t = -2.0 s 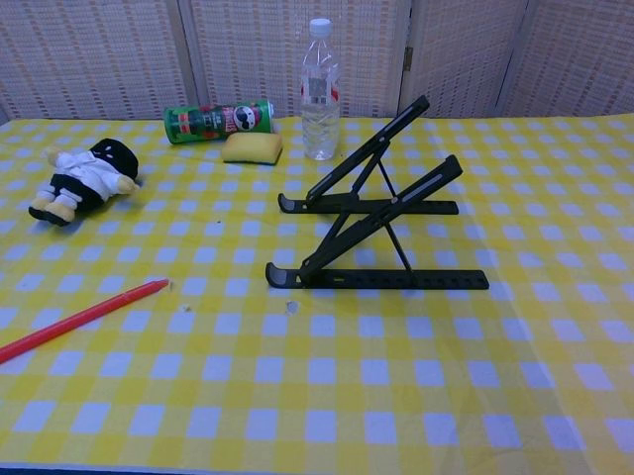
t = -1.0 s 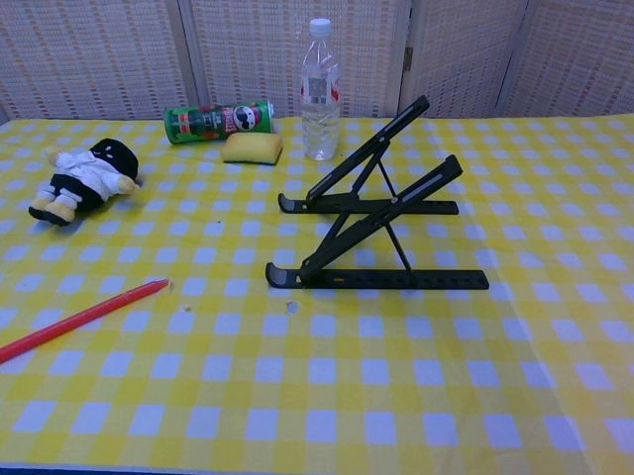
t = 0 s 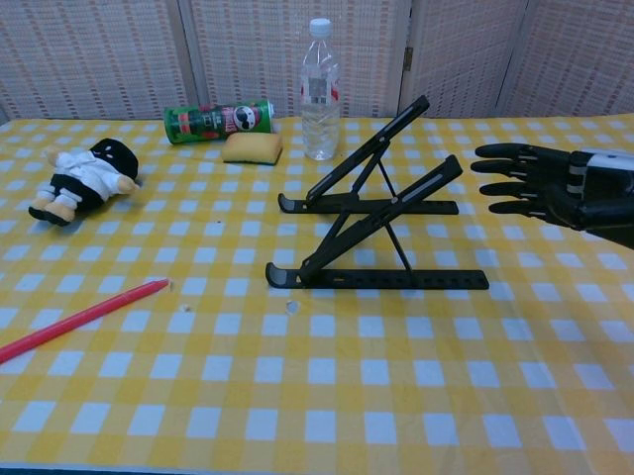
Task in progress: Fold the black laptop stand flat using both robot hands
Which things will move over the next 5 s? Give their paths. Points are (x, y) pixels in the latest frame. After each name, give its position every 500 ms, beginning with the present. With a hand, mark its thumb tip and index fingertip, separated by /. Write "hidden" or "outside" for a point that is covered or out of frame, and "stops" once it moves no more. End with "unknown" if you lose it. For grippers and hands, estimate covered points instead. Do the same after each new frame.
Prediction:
black laptop stand: (371, 216) (367, 219) (355, 226) (349, 226) (349, 226) (339, 224) (335, 224) stops
right robot hand: (544, 194)/(477, 151) (461, 174)/(397, 131) (379, 141)/(311, 95) (329, 117)/(266, 77) (301, 99)/(242, 62) (248, 101)/(195, 68) (216, 103)/(173, 70) (283, 34)/(219, 1) (377, 164)/(329, 111) (399, 216)/(355, 198) (387, 235)/(344, 238)

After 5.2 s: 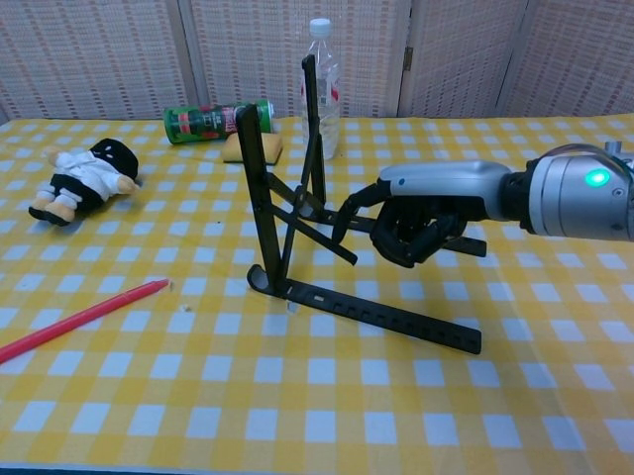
black laptop stand: (329, 230) (329, 230) (328, 230) (321, 231) (317, 232) (317, 232) (317, 232) (312, 233) (292, 251) (263, 296) (249, 333)
right robot hand: (377, 238)/(336, 242) (377, 231)/(331, 235) (340, 246)/(296, 258) (303, 257)/(264, 274) (368, 210)/(328, 199) (401, 175)/(375, 134) (378, 160)/(353, 121) (348, 151)/(313, 119) (297, 170)/(255, 137) (234, 214)/(177, 187) (196, 249)/(123, 227)

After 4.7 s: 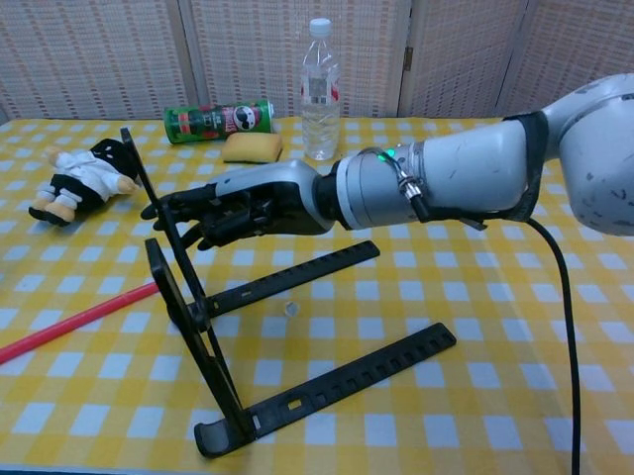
black laptop stand: (252, 319) (248, 342) (248, 342) (248, 342) (252, 340) (251, 341) (248, 342) (249, 340) (252, 338) (276, 328) (292, 345)
left robot hand: outside outside (46, 307)/(113, 222) (151, 308)/(200, 271) (160, 312)/(191, 290) (162, 315)/(183, 296) (161, 318)/(177, 302) (162, 313)/(185, 293) (158, 297)/(204, 260) (179, 261)/(226, 220) (152, 232)/(194, 188)
right robot hand: (205, 239)/(144, 215) (190, 255)/(109, 235) (318, 144)/(234, 124) (390, 142)/(307, 120) (398, 150)/(319, 130) (404, 157)/(326, 135) (408, 162)/(328, 139) (409, 165)/(328, 142) (411, 161)/(323, 136) (432, 130)/(340, 98) (432, 168)/(354, 119)

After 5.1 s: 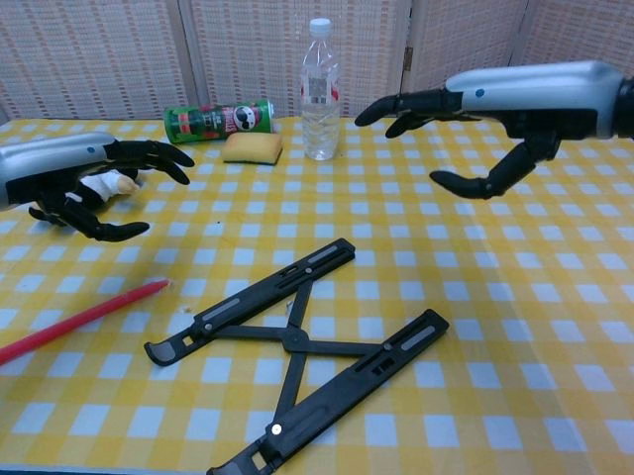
black laptop stand: (295, 348) (295, 348) (295, 348) (295, 348) (277, 341) (252, 324) stops
left robot hand: (147, 227)/(187, 182) (128, 236)/(169, 189) (129, 238)/(169, 192) (129, 241)/(170, 195) (126, 243)/(166, 197) (129, 250)/(172, 201) (158, 258)/(209, 197) (188, 255)/(258, 183) (201, 269)/(263, 195) (199, 274)/(270, 203) (198, 277)/(271, 207)
right robot hand: (432, 176)/(357, 123) (428, 321)/(353, 247) (426, 337)/(354, 276) (430, 346)/(347, 270) (405, 324)/(324, 246) (366, 269)/(292, 194) (363, 226)/(283, 137) (374, 279)/(278, 189) (352, 284)/(251, 195) (342, 331)/(294, 291) (333, 351)/(293, 319)

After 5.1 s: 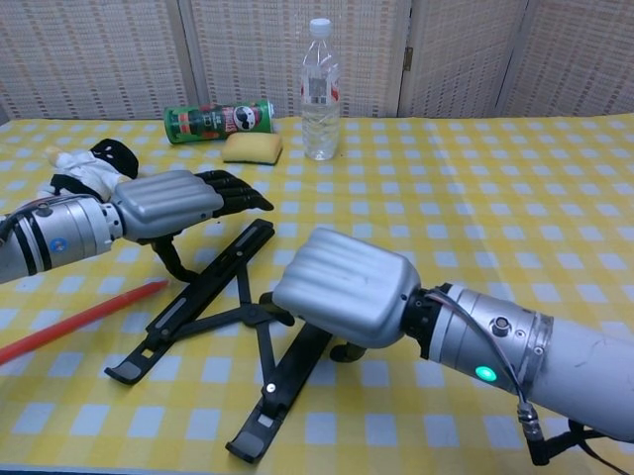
left robot hand: (198, 278)/(271, 208) (200, 284)/(274, 211) (212, 293)/(285, 216) (217, 288)/(286, 207) (179, 241)/(233, 149) (153, 237)/(202, 142) (143, 236)/(191, 143) (142, 234)/(190, 140) (119, 219)/(161, 122) (86, 203)/(119, 103) outside
right robot hand: (332, 353)/(291, 322) (323, 347)/(280, 315) (306, 336)/(262, 302) (305, 333)/(256, 297) (333, 363)/(200, 304) (312, 359)/(184, 321) (297, 355)/(198, 332) (284, 338)/(205, 318) (333, 290)/(242, 244) (399, 229)/(319, 155) outside

